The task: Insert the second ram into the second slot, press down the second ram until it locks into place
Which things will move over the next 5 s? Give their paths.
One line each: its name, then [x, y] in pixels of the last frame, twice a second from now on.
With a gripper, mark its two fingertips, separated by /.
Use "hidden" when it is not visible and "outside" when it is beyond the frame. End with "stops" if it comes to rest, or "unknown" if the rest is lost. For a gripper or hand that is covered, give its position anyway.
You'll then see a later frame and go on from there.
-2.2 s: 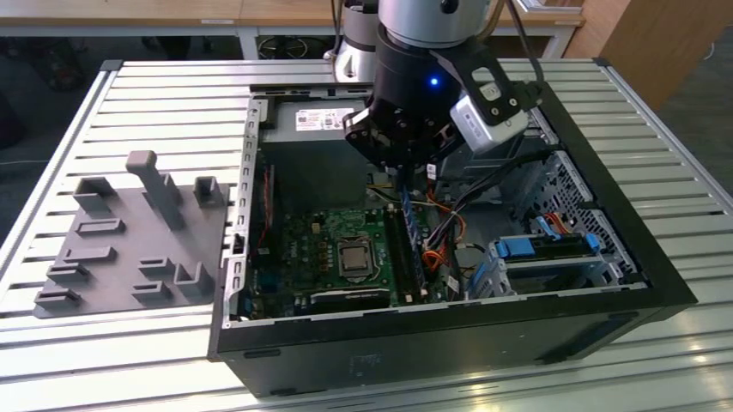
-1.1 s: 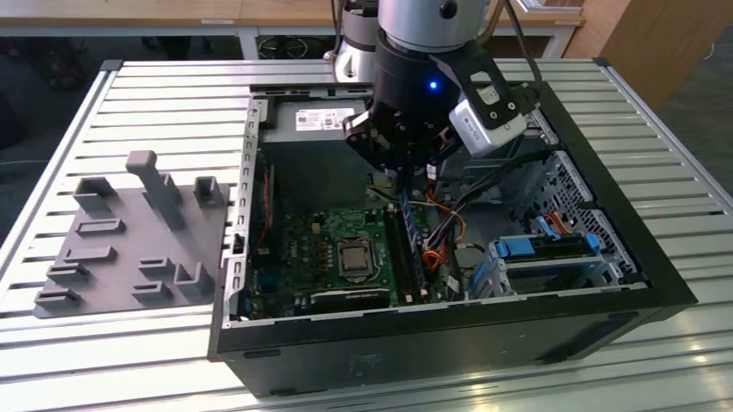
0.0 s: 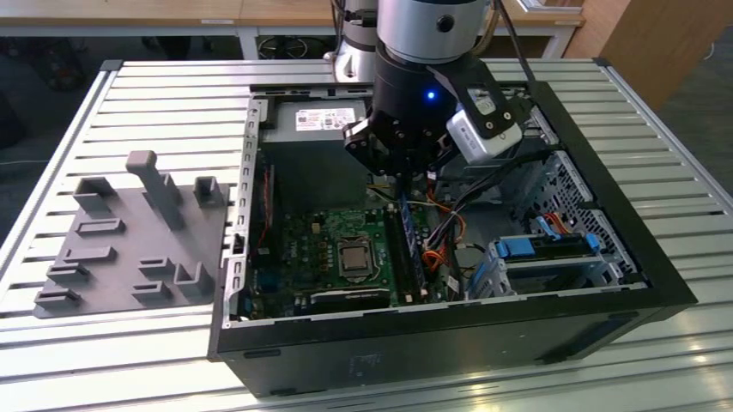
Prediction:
blue RAM stick: [408, 217] [407, 219] [407, 221] [407, 223] [407, 224] [407, 226] [406, 228] stops
gripper: [404, 193]/[401, 193] [404, 194]/[401, 194] [403, 197]/[400, 197] [404, 200]/[401, 200] [404, 201]/[401, 201] [403, 204]/[400, 204] [403, 206]/[400, 207] [402, 208]/[399, 208] stops

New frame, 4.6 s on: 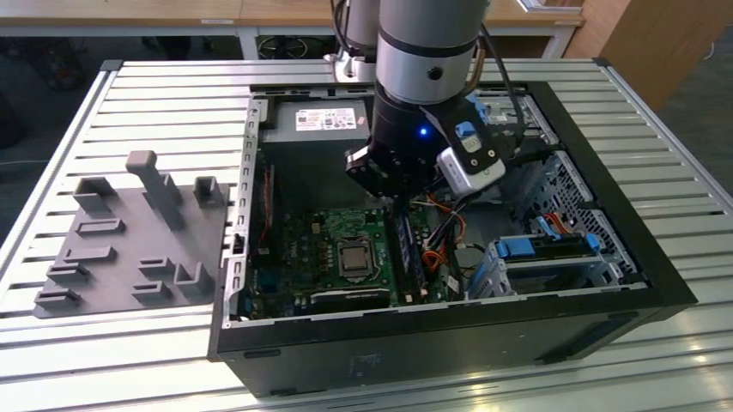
gripper: [402, 212]/[399, 212] [402, 213]/[398, 213] [401, 214]/[398, 214] [401, 216]/[398, 216] [401, 217]/[398, 217] [400, 218]/[397, 218] [400, 219]/[397, 219] [400, 220]/[397, 220] [401, 221]/[398, 222] [401, 224]/[398, 225] [402, 227]/[399, 228]

